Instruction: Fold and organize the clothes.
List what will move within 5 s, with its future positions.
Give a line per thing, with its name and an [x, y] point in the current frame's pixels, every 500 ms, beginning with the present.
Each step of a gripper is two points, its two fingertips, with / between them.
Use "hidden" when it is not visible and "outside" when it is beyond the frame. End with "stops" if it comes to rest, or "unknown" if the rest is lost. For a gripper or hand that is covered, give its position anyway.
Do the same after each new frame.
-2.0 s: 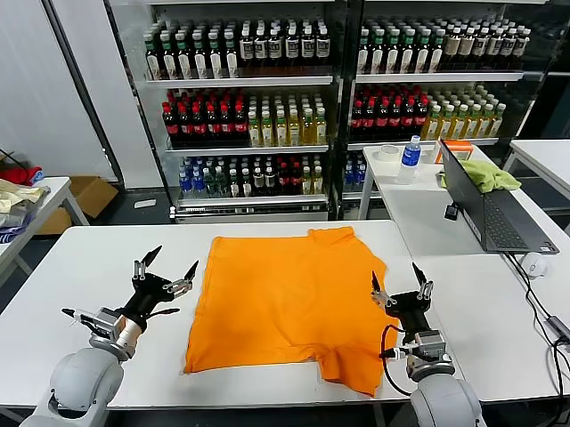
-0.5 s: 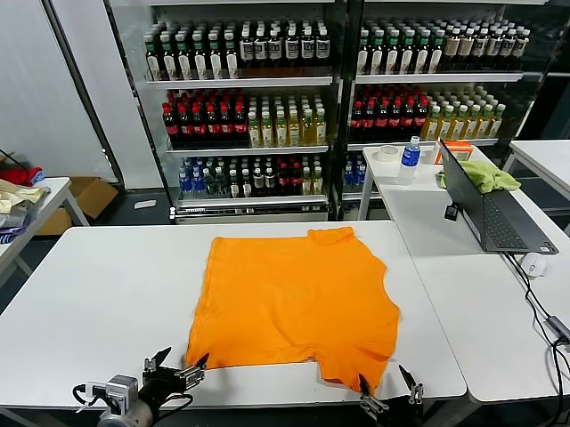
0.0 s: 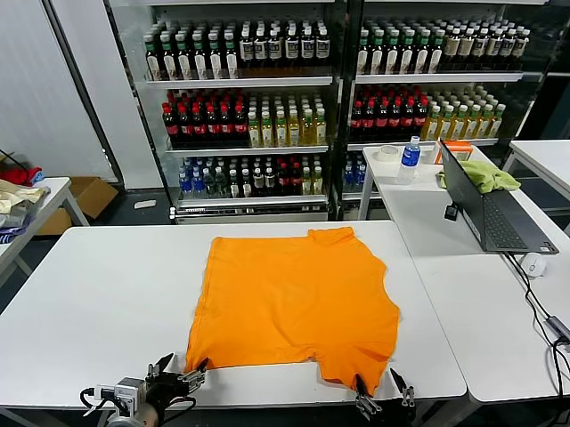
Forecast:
orange t-shirt: [295, 304] [295, 304] [295, 306] [293, 323] [294, 312] [292, 298] stops
robot's left gripper: [178, 354]/[208, 358] [193, 355]/[202, 357] [194, 357]/[196, 358] [187, 376]/[189, 376] [192, 346]/[193, 347] [195, 322]/[197, 322] [200, 314]/[201, 315] [205, 309]/[206, 310] [186, 298]/[203, 301] [179, 314]/[211, 320] [186, 324]/[209, 327]
robot's right gripper: [384, 372]/[357, 377] [374, 367]/[370, 367] [374, 374]/[371, 375] [373, 382]/[370, 383] [368, 331]/[365, 332] [366, 306]/[364, 307] [367, 302]/[365, 302] [365, 302]/[362, 303] [381, 302]/[359, 307] [394, 321]/[360, 328] [383, 334]/[364, 337]

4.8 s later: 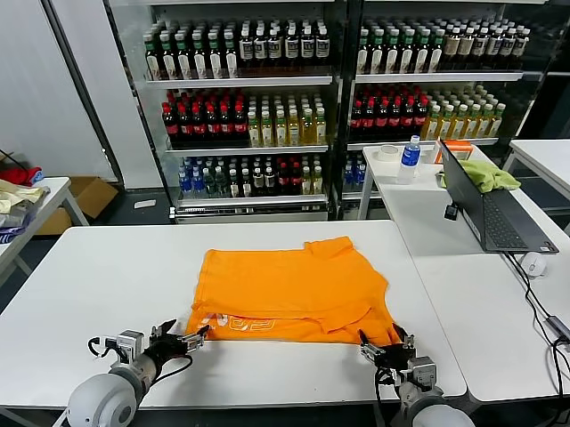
orange t-shirt: [293, 294] [294, 295] [293, 300] [289, 312] [286, 323] [284, 327] stops
robot's left gripper: [180, 321]/[210, 325] [195, 327]/[207, 329] [198, 333]/[200, 333] [195, 350]/[196, 351] [187, 363]/[189, 363] [174, 363]/[185, 368] [166, 325]/[199, 335] [170, 292]/[204, 299] [183, 276]/[213, 281] [181, 277]/[210, 280] [177, 276]/[205, 279]
robot's right gripper: [390, 330]/[363, 335] [378, 337]/[371, 338] [375, 343]/[373, 343] [373, 360]/[371, 361] [372, 367]/[369, 367] [376, 368]/[370, 369] [395, 331]/[367, 338] [388, 281]/[354, 284] [366, 252]/[335, 254] [355, 255]/[326, 256] [353, 262]/[325, 262]

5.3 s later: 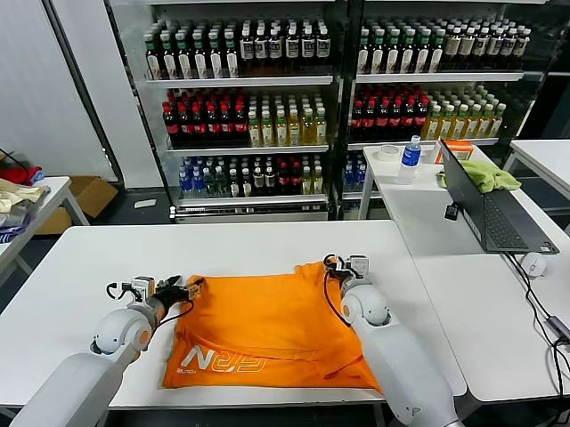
orange t-shirt: [283, 330] [283, 330] [283, 330] [282, 331] [282, 337] [282, 343] [282, 348] [282, 348] [282, 348] [283, 348] [266, 346]
robot's left gripper: [182, 277]/[204, 279] [194, 279]/[199, 280] [193, 276]/[194, 276] [188, 282]/[190, 282] [194, 297]/[196, 297] [191, 311]/[193, 311] [187, 324]/[192, 325] [171, 317]/[197, 321] [167, 329]/[202, 328] [179, 337]/[199, 336] [191, 339]/[193, 339]
robot's right gripper: [347, 264]/[328, 264] [338, 263]/[336, 263] [342, 258]/[340, 258] [350, 274]/[348, 274] [355, 294]/[353, 295] [357, 302]/[354, 302] [357, 309]/[354, 310] [382, 311]/[358, 314] [404, 321]/[366, 324] stops

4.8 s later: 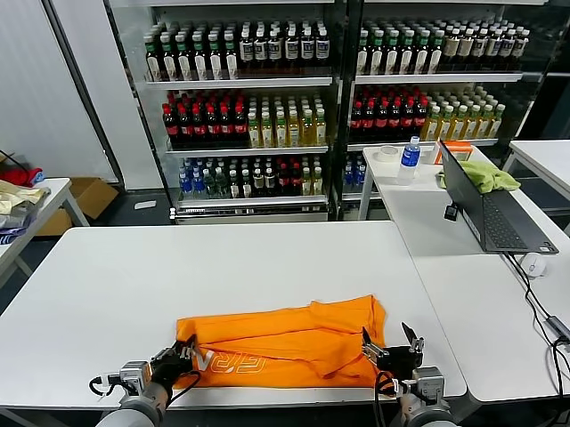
orange t-shirt: [284, 348] [239, 343] [194, 339] [185, 338] [201, 340] [210, 341] [214, 341] stops
robot's left gripper: [189, 340]/[197, 340] [172, 328]/[174, 328] [78, 301]/[81, 301] [115, 300]/[118, 300] [168, 304]/[170, 304] [204, 305]/[206, 306] [227, 301]/[229, 301] [245, 306]/[252, 307] [235, 290]/[259, 290] [171, 300]/[203, 299] [156, 319]/[190, 318]
robot's right gripper: [401, 326]/[364, 330] [401, 316]/[363, 321] [404, 307]/[366, 312] [410, 309]/[371, 313] [415, 312]/[376, 316] [417, 312]/[378, 316] [418, 313]/[379, 316] [418, 312]/[379, 315] [414, 309]/[375, 313] stops

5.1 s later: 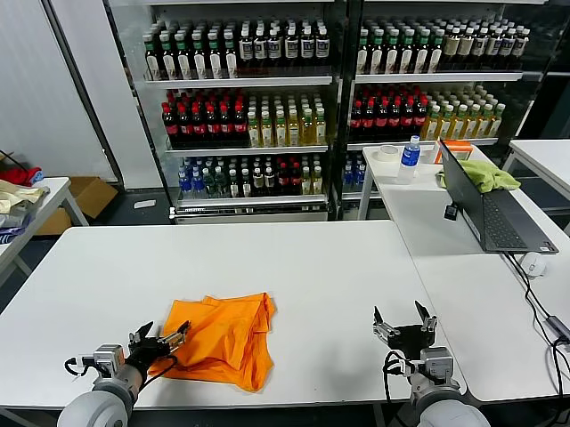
orange t-shirt: [215, 341] [215, 341] [209, 340] [171, 334] [109, 328] [179, 328] [205, 334] [221, 342] [230, 346] stops
robot's left gripper: [155, 321]/[189, 320] [164, 327]/[187, 327] [178, 331]/[181, 331] [147, 306]/[150, 306] [53, 289]/[56, 289] [188, 300]/[190, 300] [245, 306]/[248, 307] [260, 301]/[280, 307] [185, 273]/[219, 278] [154, 269]/[191, 273] [147, 271]/[184, 274]
robot's right gripper: [415, 305]/[376, 309] [415, 305]/[376, 310] [413, 304]/[375, 309] [414, 302]/[375, 307] [412, 300]/[374, 305] [414, 303]/[375, 307] [415, 302]/[375, 307] [405, 299]/[366, 304] [341, 316]/[306, 326] [302, 339]/[269, 352] [285, 346]/[265, 353]

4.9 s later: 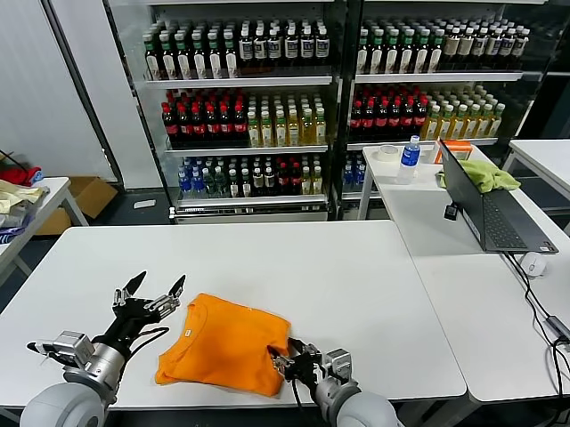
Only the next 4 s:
orange t-shirt: [230, 346] [229, 343] [255, 332] [282, 320] [295, 316] stops
robot's left gripper: [148, 271]/[185, 274] [142, 270]/[180, 273] [141, 270]/[179, 273] [148, 274]/[185, 278] [154, 274]/[191, 279] [162, 264]/[198, 272] [169, 249]/[204, 258] stops
robot's right gripper: [289, 344]/[265, 353] [275, 347]/[271, 348] [305, 306]/[303, 306] [333, 295]/[330, 296] [355, 295]/[342, 298] [403, 270]/[368, 276] [431, 256]/[393, 261] [432, 257]/[394, 262] [443, 260]/[405, 266]

